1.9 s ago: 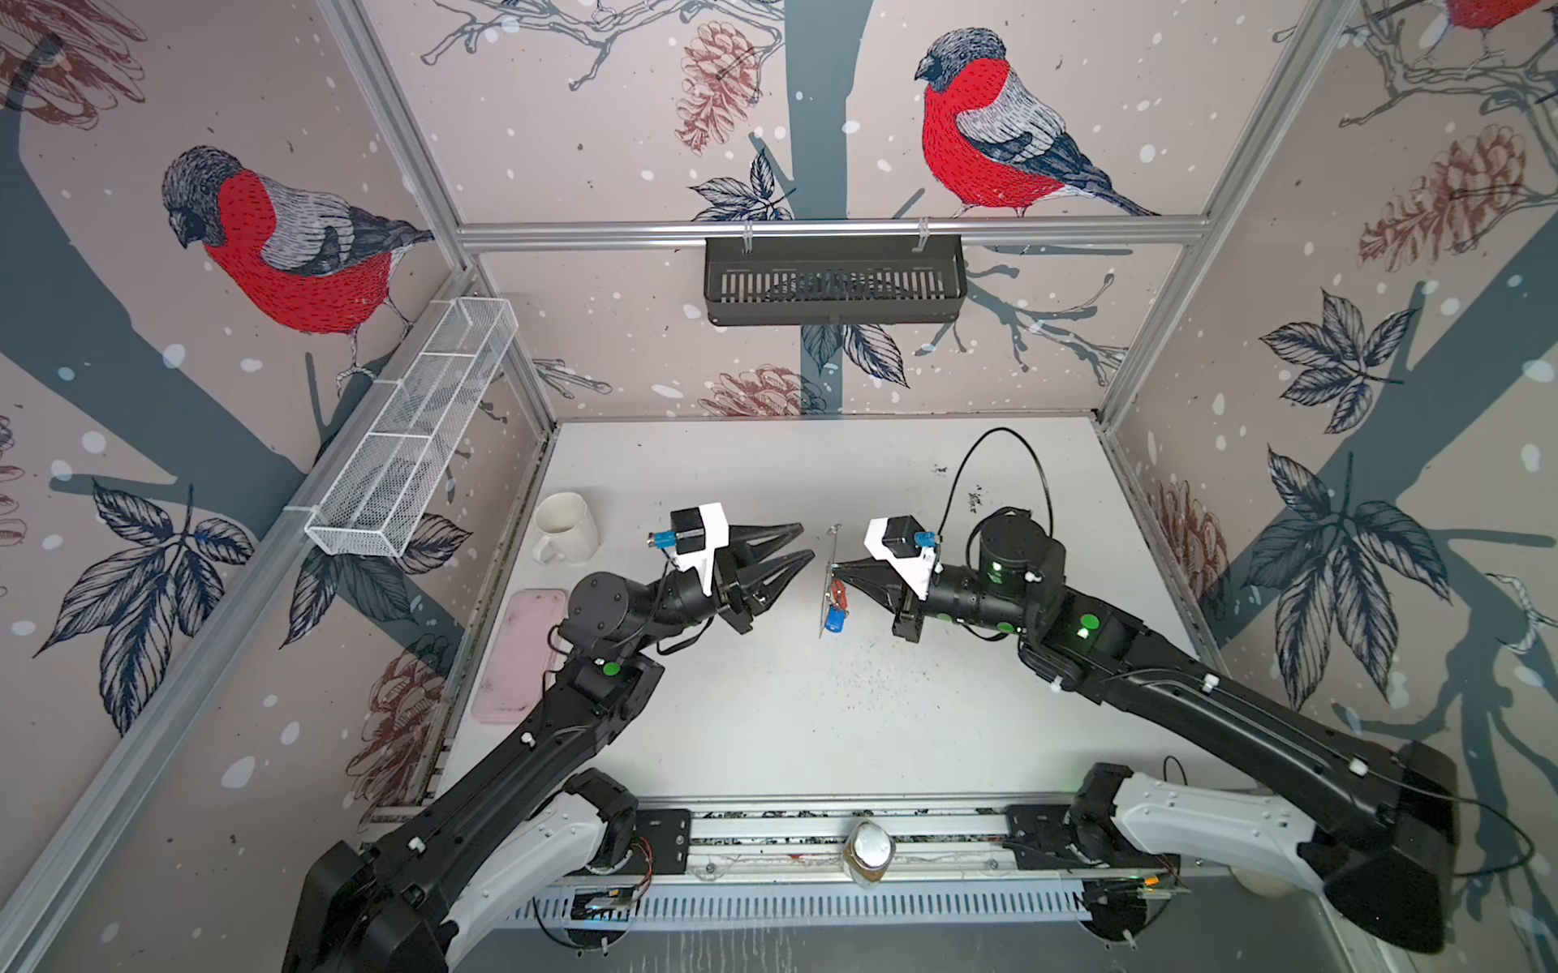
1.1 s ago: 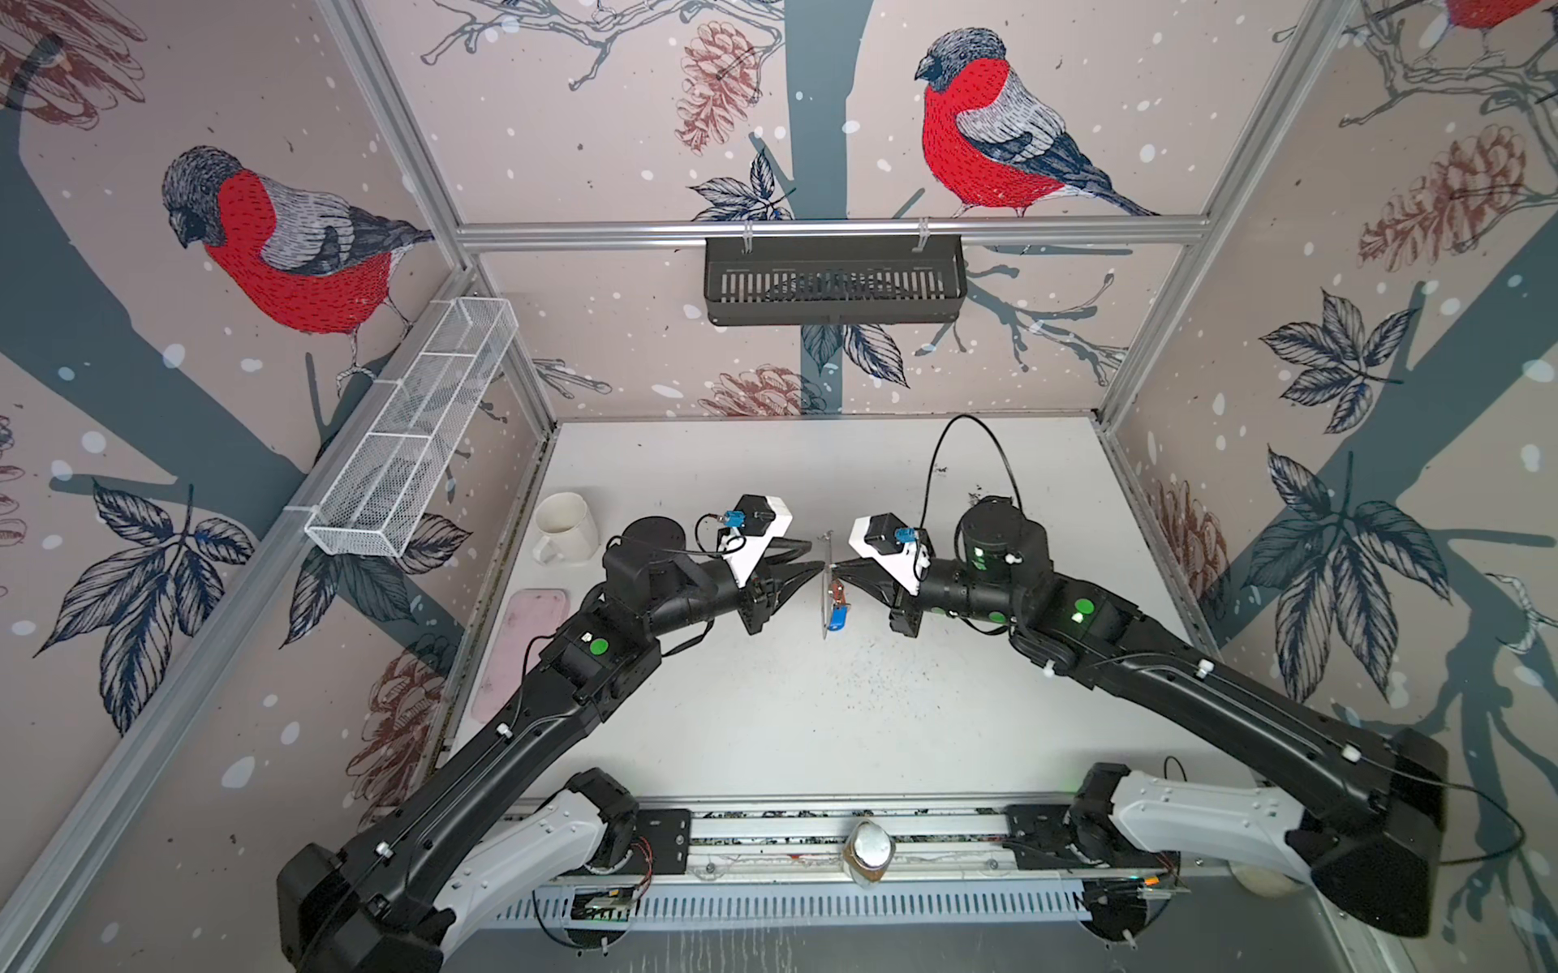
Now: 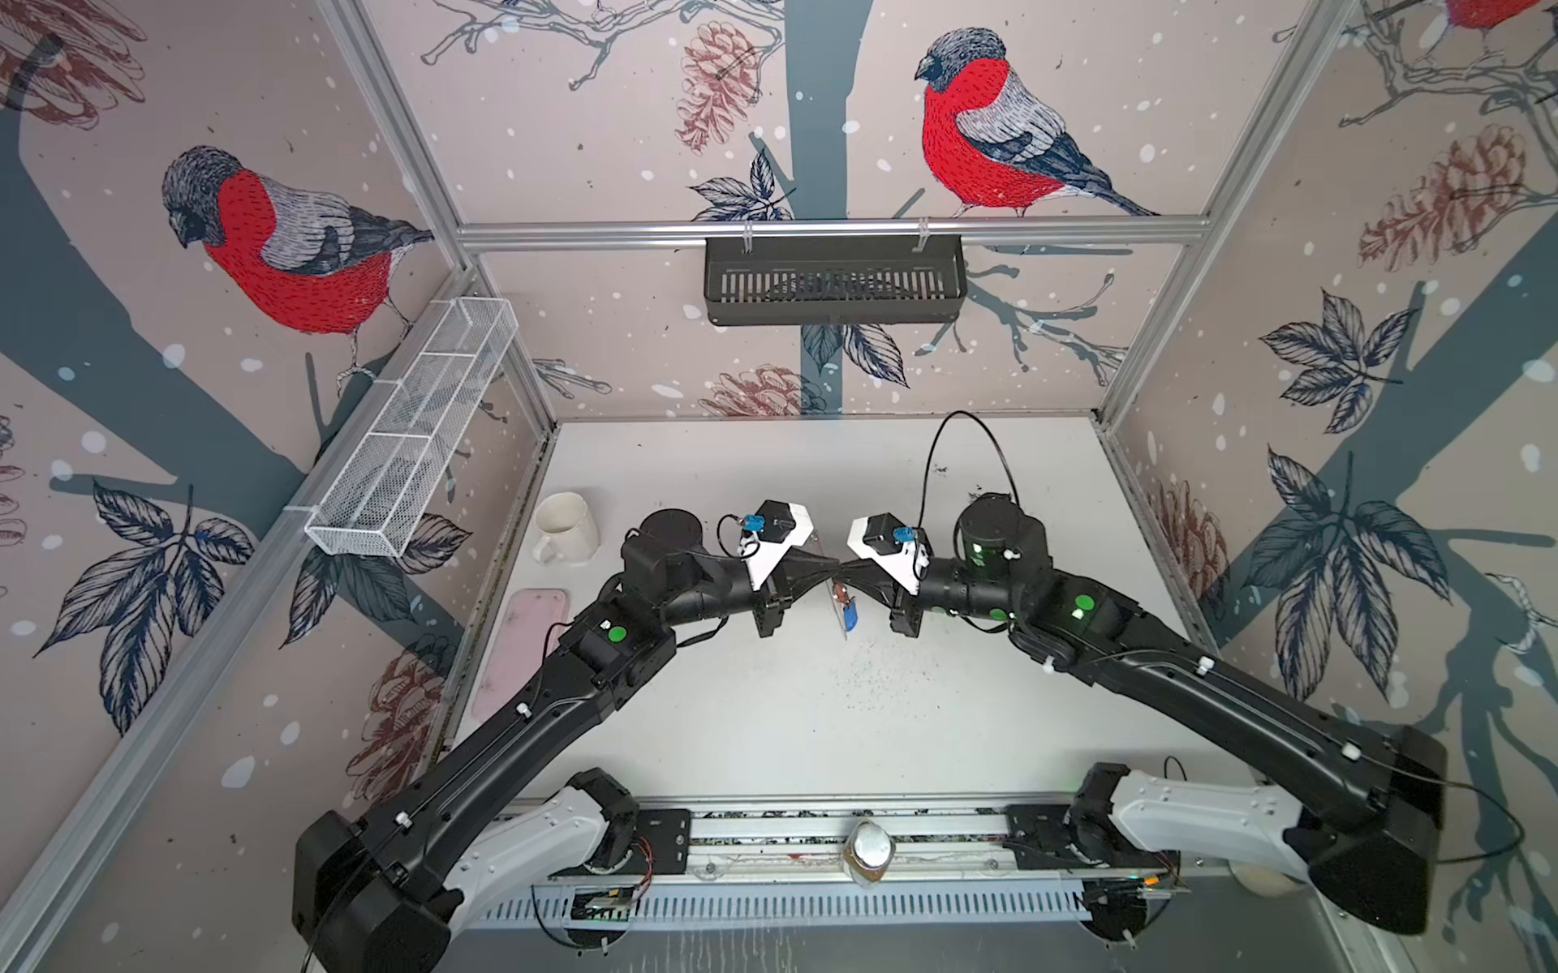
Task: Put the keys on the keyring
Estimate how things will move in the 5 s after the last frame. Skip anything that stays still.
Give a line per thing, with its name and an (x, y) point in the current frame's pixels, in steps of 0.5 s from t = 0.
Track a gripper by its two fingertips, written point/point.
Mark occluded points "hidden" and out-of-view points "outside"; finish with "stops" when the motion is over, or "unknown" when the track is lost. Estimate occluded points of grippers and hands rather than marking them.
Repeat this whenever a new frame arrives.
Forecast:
flat metal keyring plate: (835, 586) (827, 588) (825, 578) (821, 576) (822, 574) (820, 554) (815, 530) (818, 527) stops
robot's left gripper: (839, 564)/(839, 566) (841, 563)/(841, 563) (834, 554)/(834, 554) (833, 550)/(833, 550) (836, 551)/(836, 551) (830, 526)/(830, 526) (813, 487)/(813, 488) (809, 481)/(809, 481) stops
robot's right gripper: (831, 572)/(831, 571) (835, 571)/(835, 571) (835, 577)/(839, 565) (834, 571)/(834, 571) (821, 574)/(821, 573) (866, 559)/(877, 542) (860, 583)/(875, 562) (814, 580)/(829, 554) (798, 560)/(816, 537) (803, 536)/(810, 527) (810, 534)/(810, 534)

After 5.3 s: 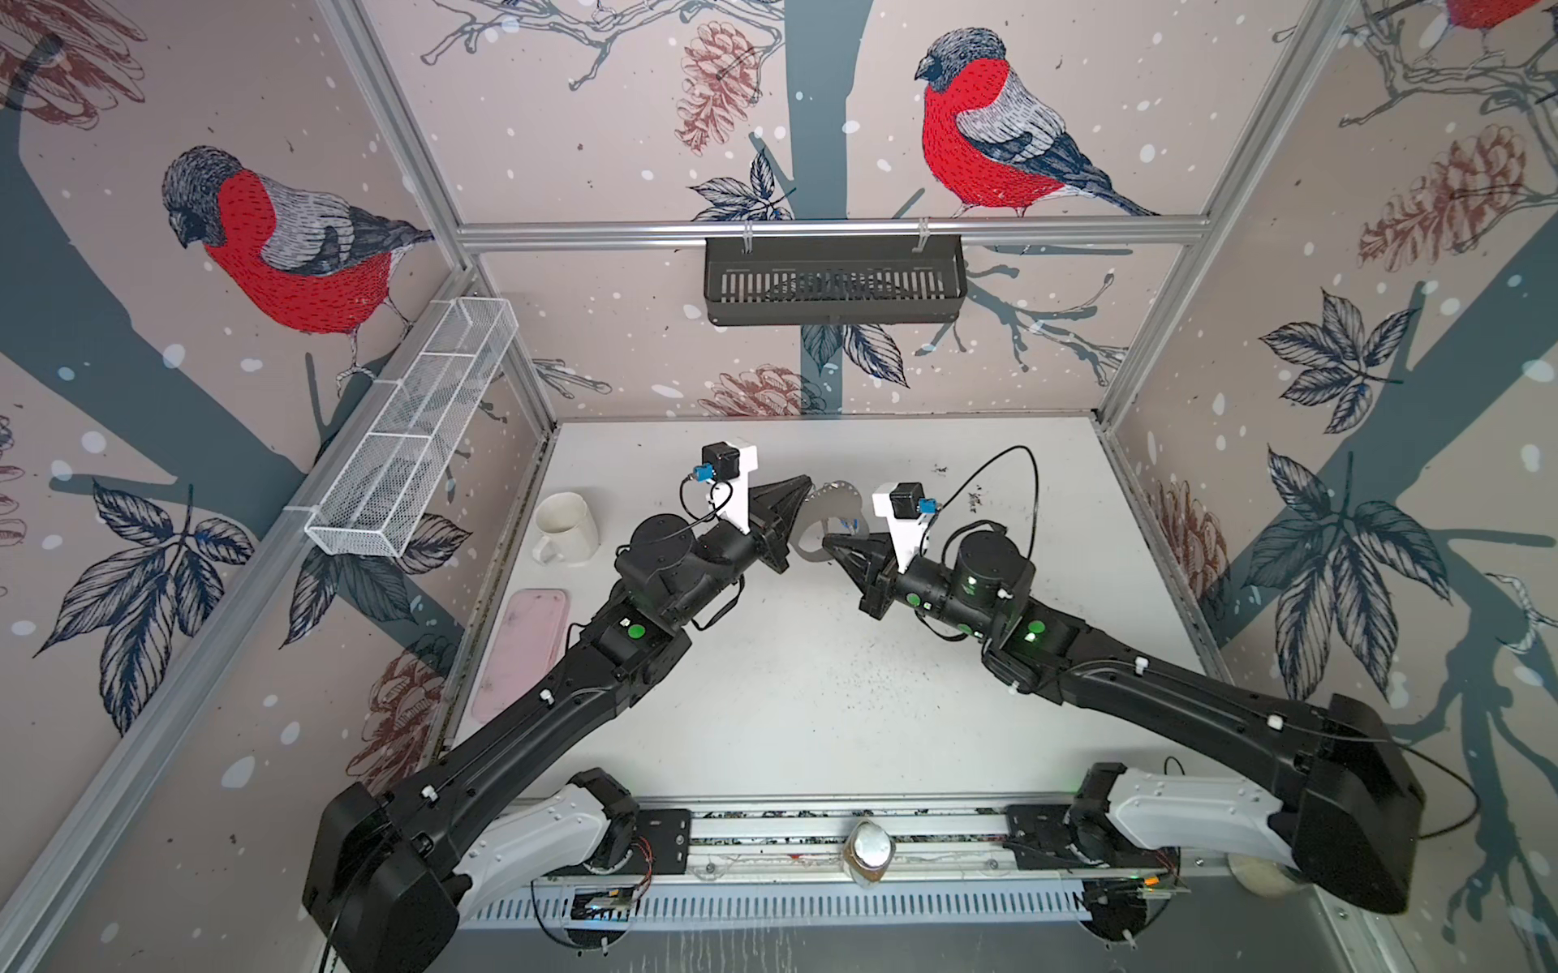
flat metal keyring plate: (828, 518) (823, 504) (820, 506) (819, 507) (818, 508) (819, 506) (829, 505) (859, 508) (872, 484) stops
blue-headed key: hidden (830, 516) (834, 516) (832, 517) (830, 518) hidden hidden (886, 511) hidden (893, 494) (886, 500)
red-headed key: hidden (808, 513) (813, 513) (812, 515) (811, 516) hidden hidden hidden hidden hidden (869, 516)
robot's left gripper: (806, 478)/(806, 478) (796, 474)/(797, 474) (797, 473)/(797, 473) (800, 472)/(800, 472) (800, 472)/(800, 472) (800, 474)/(800, 474) (767, 461)/(790, 467) (738, 473)/(784, 483) (801, 541)/(836, 576) (836, 522)/(863, 555) (850, 519)/(859, 530)
robot's right gripper: (824, 538)/(824, 538) (822, 558)/(823, 557) (808, 577)/(818, 564) (811, 550)/(824, 537) (813, 534)/(823, 522) (812, 530)/(812, 530) (843, 517)/(843, 517) (873, 527)/(873, 528) (884, 502)/(884, 503) (880, 507)/(880, 507) (879, 515)/(879, 516)

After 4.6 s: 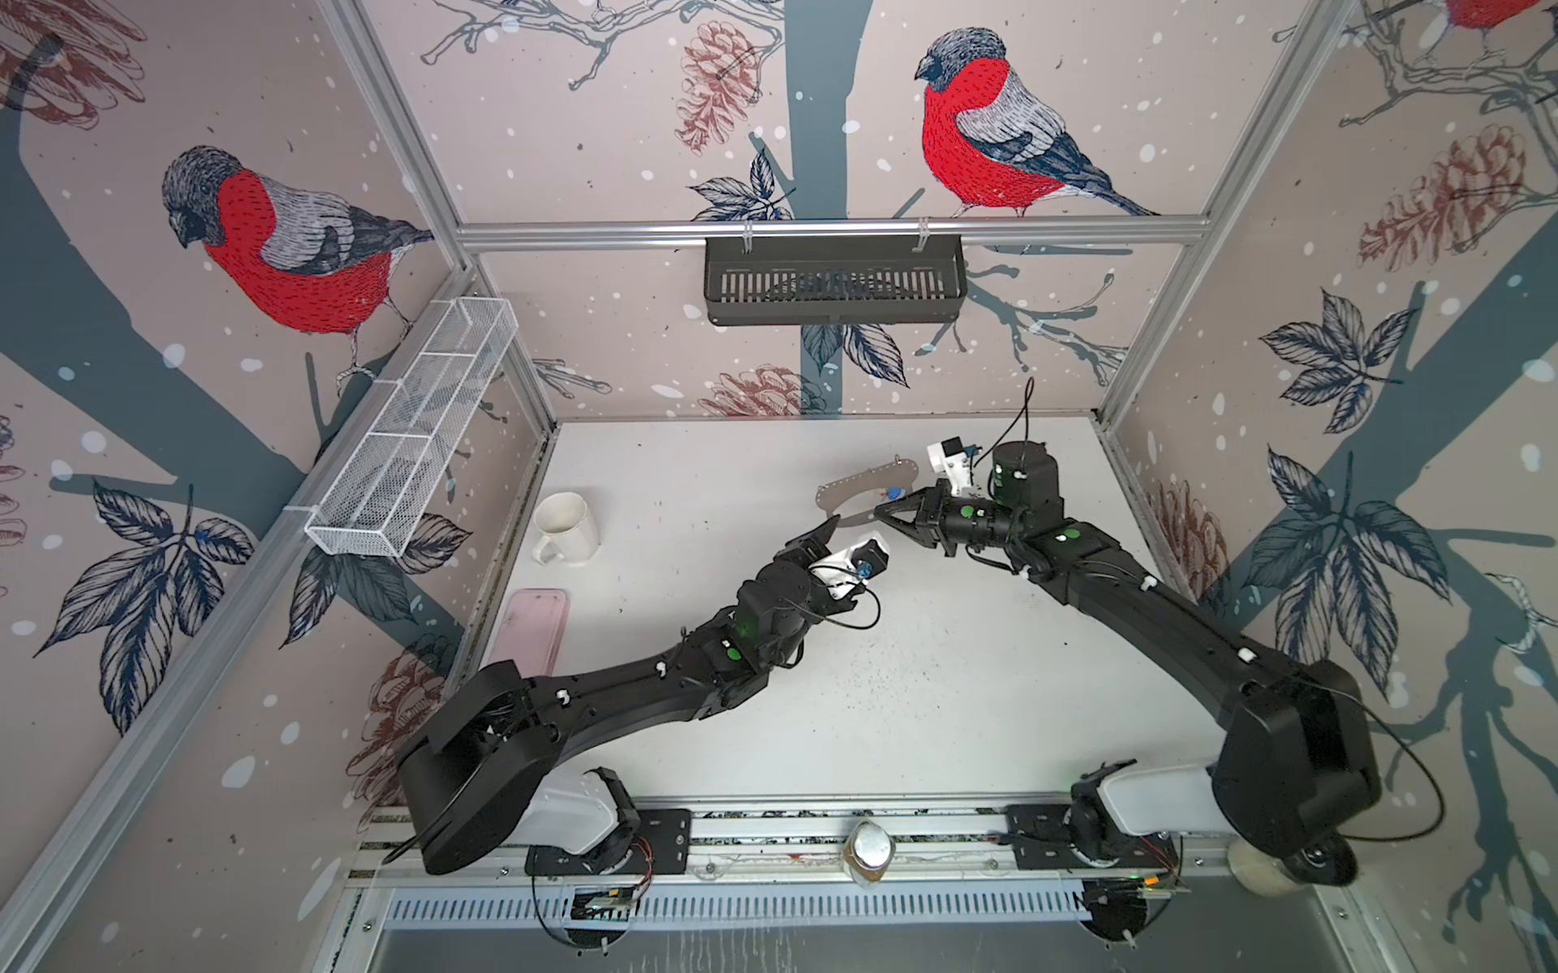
flat metal keyring plate: (867, 489) (869, 496) (872, 501) (869, 504) (869, 493) (869, 483) (872, 475) (895, 506) (899, 541) (863, 545) (831, 547)
blue-headed key: (893, 494) (884, 501) (886, 506) (884, 511) (885, 499) (886, 486) (891, 477) (917, 520) (930, 553) (895, 548) (863, 542)
red-headed key: hidden (869, 516) (867, 516) (867, 521) hidden hidden hidden hidden hidden hidden (870, 565)
robot's left gripper: (839, 518)/(863, 546) (855, 523)/(858, 527) (858, 528)/(858, 528) (857, 532)/(858, 533) (856, 535)/(857, 536) (861, 520)/(861, 521) (851, 488)/(851, 488) (878, 524)/(878, 524) (901, 561)/(902, 561) (862, 557)/(862, 557) (827, 548)/(827, 548)
robot's right gripper: (879, 509)/(879, 509) (879, 517)/(879, 517) (880, 519)/(880, 520) (880, 522)/(880, 522) (879, 523)/(879, 524) (879, 502)/(883, 515) (930, 491)/(936, 499) (1016, 493)/(1031, 501) (1026, 499)/(1041, 508) stops

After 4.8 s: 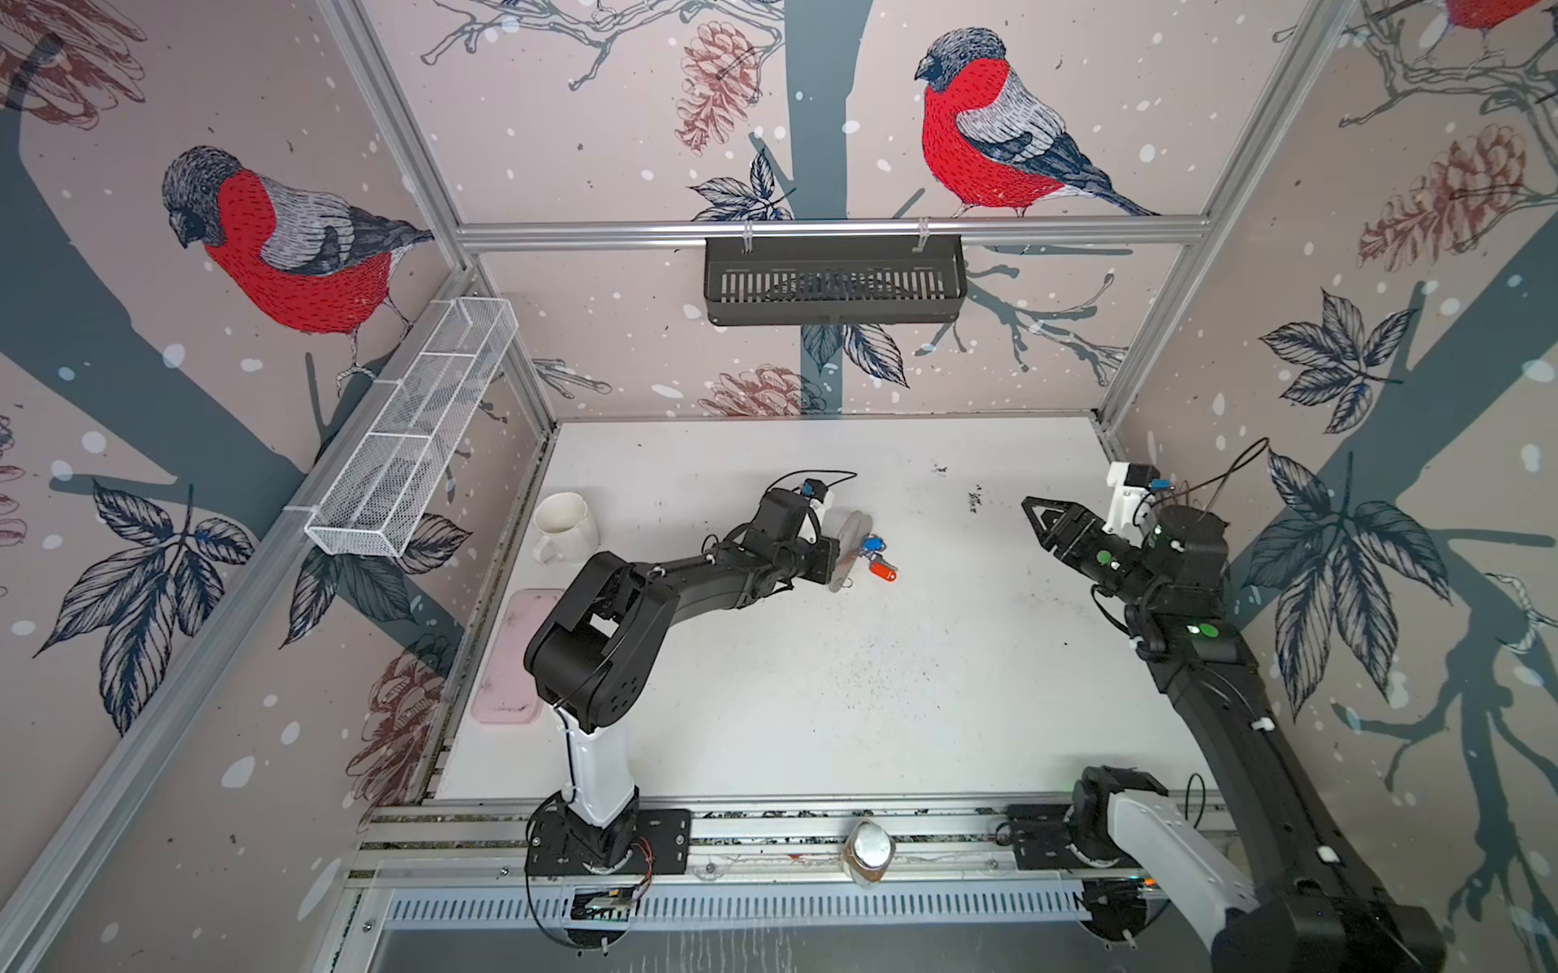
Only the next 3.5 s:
flat metal keyring plate: (842, 547) (815, 546) (788, 545) (772, 545) stops
blue-headed key: (874, 545) (846, 536) (818, 528) (801, 523) stops
red-headed key: (881, 569) (852, 560) (823, 550) (806, 545) stops
robot's left gripper: (838, 551)/(838, 551) (806, 544)/(806, 544) (759, 542)/(767, 541) (722, 538)/(744, 535) (676, 505)/(717, 501) (648, 474)/(709, 472) (598, 554)/(657, 544) (596, 565)/(656, 556)
robot's right gripper: (1027, 502)/(1044, 513) (1023, 508)/(1040, 520) (1021, 513)/(1039, 525) (1022, 516)/(1042, 528) (1022, 514)/(1062, 538) (1058, 503)/(1109, 531) (1066, 531)/(1127, 551) (1045, 546)/(1104, 562)

